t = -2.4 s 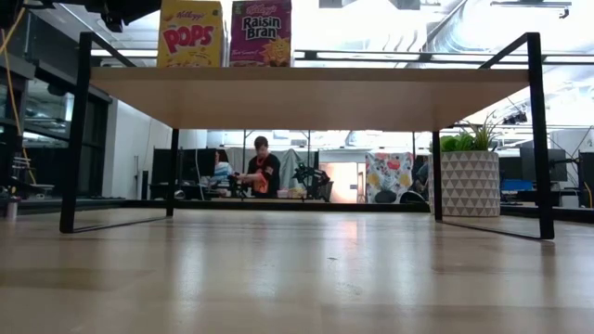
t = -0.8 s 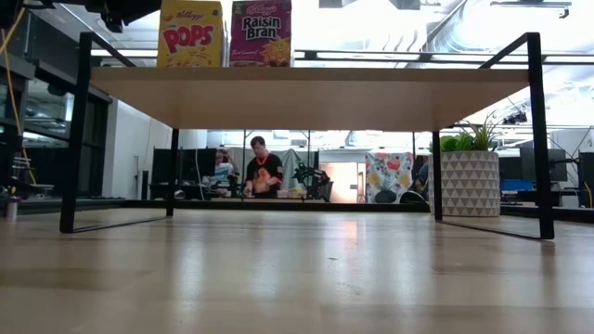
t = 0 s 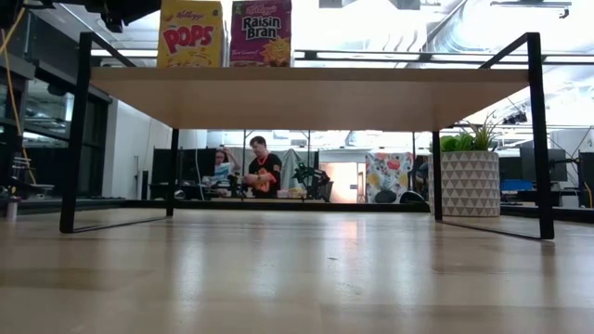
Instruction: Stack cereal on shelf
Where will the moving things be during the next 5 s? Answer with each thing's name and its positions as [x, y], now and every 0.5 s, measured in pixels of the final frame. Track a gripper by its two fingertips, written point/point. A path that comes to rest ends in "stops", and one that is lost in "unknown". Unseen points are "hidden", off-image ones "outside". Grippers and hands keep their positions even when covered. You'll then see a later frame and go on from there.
red Froot Loops box: hidden hidden hidden hidden [346, 11] [341, 25] [336, 38] [361, 28] [392, 38] [389, 50] [379, 54]
robot's right gripper: outside outside outside outside outside [349, 35]/[346, 40] [347, 41]/[345, 47] [358, 11]/[358, 19] [408, 35]/[404, 42] [384, 59]/[380, 63] [376, 59]/[373, 63]

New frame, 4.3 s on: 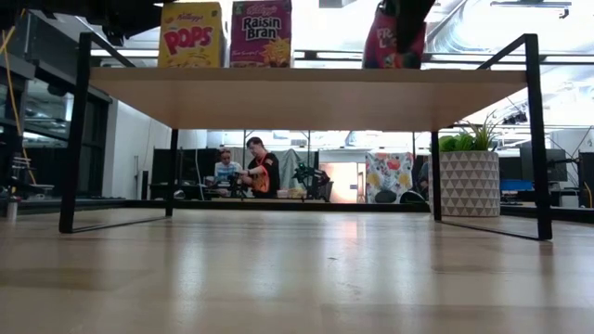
red Froot Loops box: [394, 48] [383, 52] [373, 57] [364, 54] stops
robot's right gripper: [399, 59]/[394, 63] [380, 59]/[376, 63] [376, 59]/[373, 63] [372, 54]/[368, 61] [366, 51]/[359, 62] [362, 42]/[354, 52] outside outside outside outside outside

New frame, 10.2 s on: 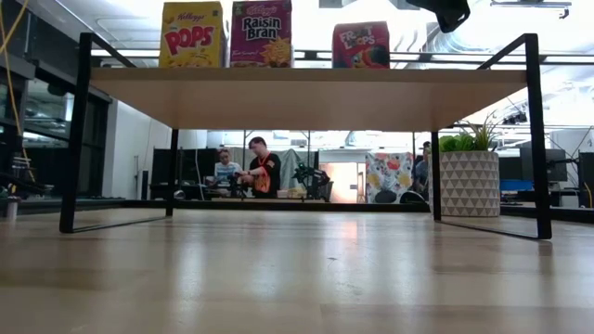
red Froot Loops box: hidden hidden [9, 230] [113, 224] [121, 224] stops
yellow Corn Pops box: [193, 40] [193, 40] [193, 40] hidden [205, 54] stops
purple Raisin Bran box: [261, 37] [261, 37] [261, 37] [268, 51] stops
robot's left gripper: outside outside [71, 173]/outside [303, 125]/[265, 109] outside outside outside outside outside outside [51, 54]/[44, 47]

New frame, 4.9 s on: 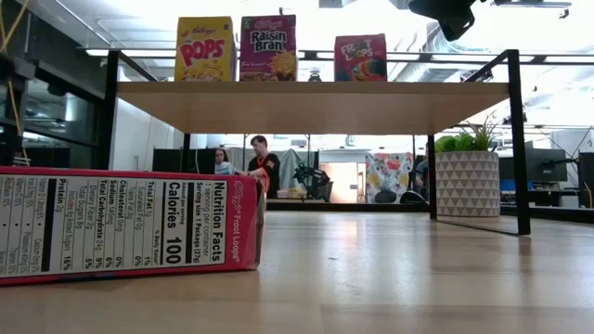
red Froot Loops box: [121, 224] [119, 224] [66, 202] [16, 175] [55, 155] [102, 136] [82, 133] [78, 132] [83, 133] [89, 134] [90, 135]
robot's left gripper: [46, 32]/outside [42, 92]/[42, 92] outside outside outside [13, 125]/[13, 125] [36, 121]/[36, 121] outside outside outside outside
robot's right gripper: outside/[411, 8] outside/[410, 8] outside/[411, 7] outside/[410, 8] outside/[410, 8] outside/[410, 8] outside/[402, 5] outside outside outside outside

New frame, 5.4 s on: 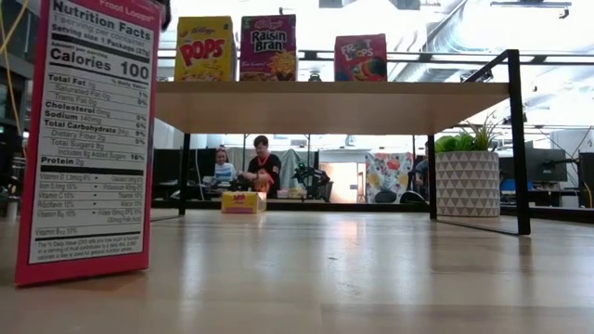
red Froot Loops box: [88, 135] [93, 134] [97, 133] [135, 45] [188, 0] [211, 0] hidden hidden hidden hidden [364, 20]
robot's left gripper: outside [190, 47]/[49, 26] [161, 65]/[78, 55] outside outside outside outside outside outside outside outside
robot's right gripper: outside outside outside outside outside outside outside outside outside [369, 7]/[362, 17] [388, 26]/[383, 31]

